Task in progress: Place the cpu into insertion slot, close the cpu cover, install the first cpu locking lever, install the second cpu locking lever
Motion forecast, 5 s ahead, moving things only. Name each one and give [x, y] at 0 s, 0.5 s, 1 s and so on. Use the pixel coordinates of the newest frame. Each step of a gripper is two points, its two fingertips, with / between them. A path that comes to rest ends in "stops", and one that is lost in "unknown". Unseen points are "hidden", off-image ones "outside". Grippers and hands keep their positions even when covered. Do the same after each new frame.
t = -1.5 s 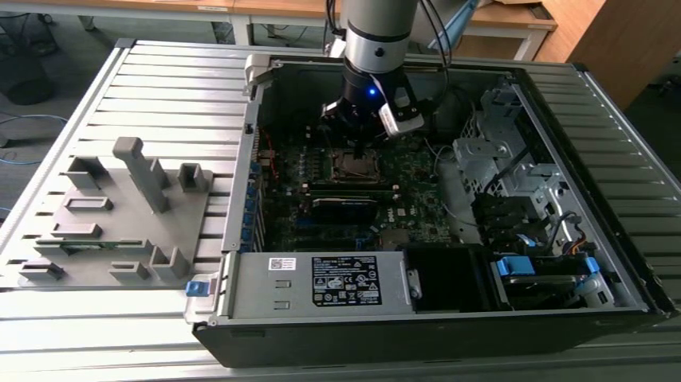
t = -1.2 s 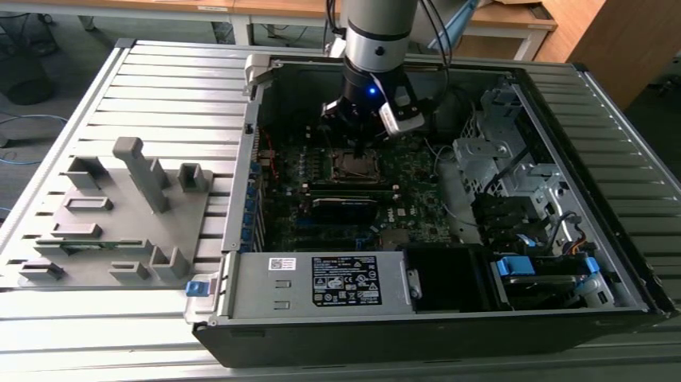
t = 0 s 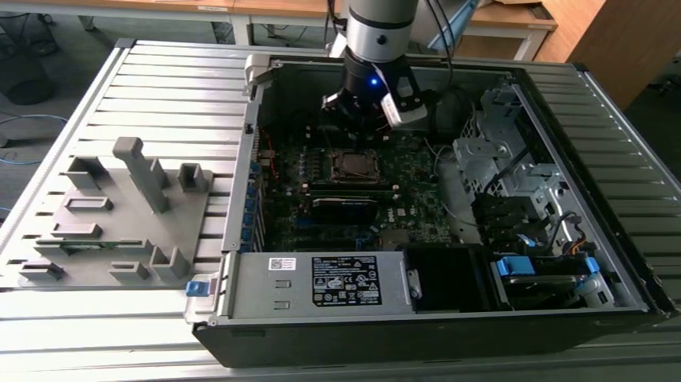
gripper: [362, 149]/[361, 149] [362, 146]/[362, 146] [362, 145]/[362, 145] [362, 145]/[362, 145] [358, 145]/[358, 145] [354, 145]/[354, 145] [352, 146]/[352, 146] [352, 145]/[352, 145] [352, 143]/[352, 143] [350, 143]/[350, 143] [343, 144]/[343, 144]

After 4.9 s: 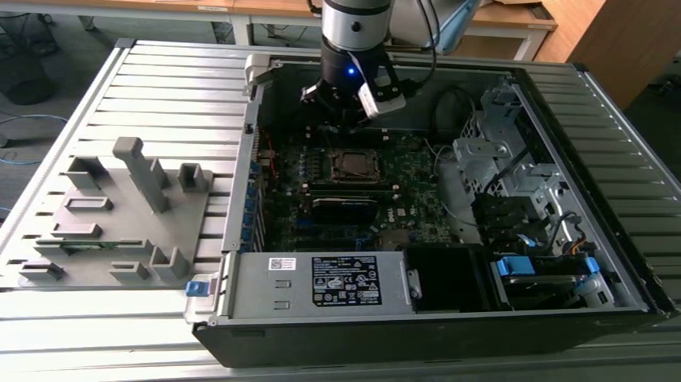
gripper: [345, 144]/[344, 144] [339, 144]/[339, 144] [334, 144]/[334, 144] [330, 144]/[330, 144] [330, 143]/[330, 143] [330, 142]/[330, 142] [328, 142]/[327, 142] [325, 143]/[325, 143] [323, 143]/[323, 143] [321, 143]/[320, 143] [320, 139]/[319, 139]

